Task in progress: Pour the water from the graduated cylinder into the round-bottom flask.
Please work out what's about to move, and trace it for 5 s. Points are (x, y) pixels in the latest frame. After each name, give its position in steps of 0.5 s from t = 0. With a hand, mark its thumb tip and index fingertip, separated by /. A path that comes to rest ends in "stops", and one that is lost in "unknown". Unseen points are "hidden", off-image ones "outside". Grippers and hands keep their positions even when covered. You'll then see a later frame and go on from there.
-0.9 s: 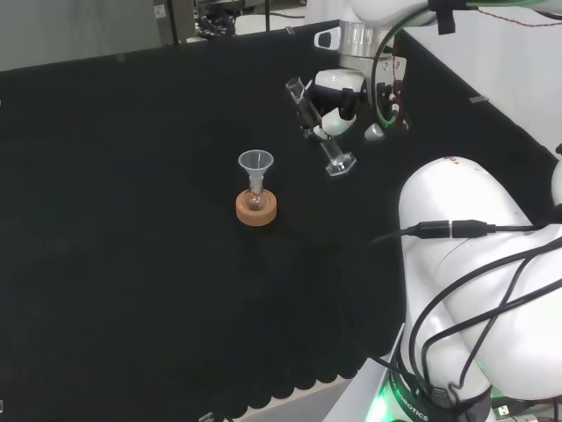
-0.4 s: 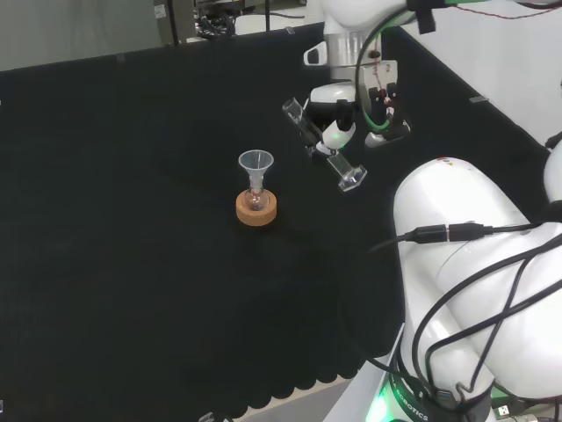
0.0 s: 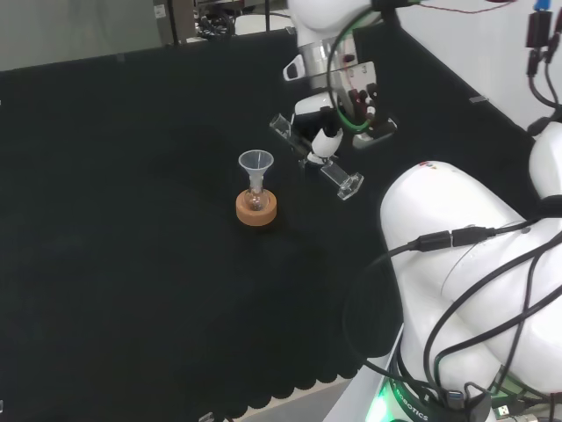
white and black robot hand: (306, 166)/(298, 145) (309, 173)/(298, 153) (313, 175)/(300, 156) (314, 175)/(301, 157) (315, 176)/(301, 158) (314, 175)/(300, 158) (313, 175)/(299, 158) (312, 174)/(298, 157) (311, 173)/(297, 156) stops

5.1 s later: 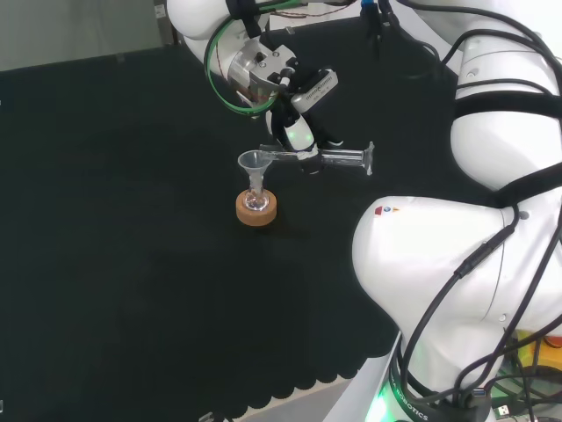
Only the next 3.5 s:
clear glass graduated cylinder: (317, 156) (318, 154) (318, 154) (317, 154) (315, 154) (314, 154) (315, 150) (319, 142)
white and black robot hand: (313, 170)/(297, 153) (314, 168)/(298, 152) (313, 168)/(298, 151) (312, 168)/(296, 151) (310, 168)/(295, 151) (309, 169)/(295, 151) (309, 165)/(296, 146) (311, 156)/(299, 134)

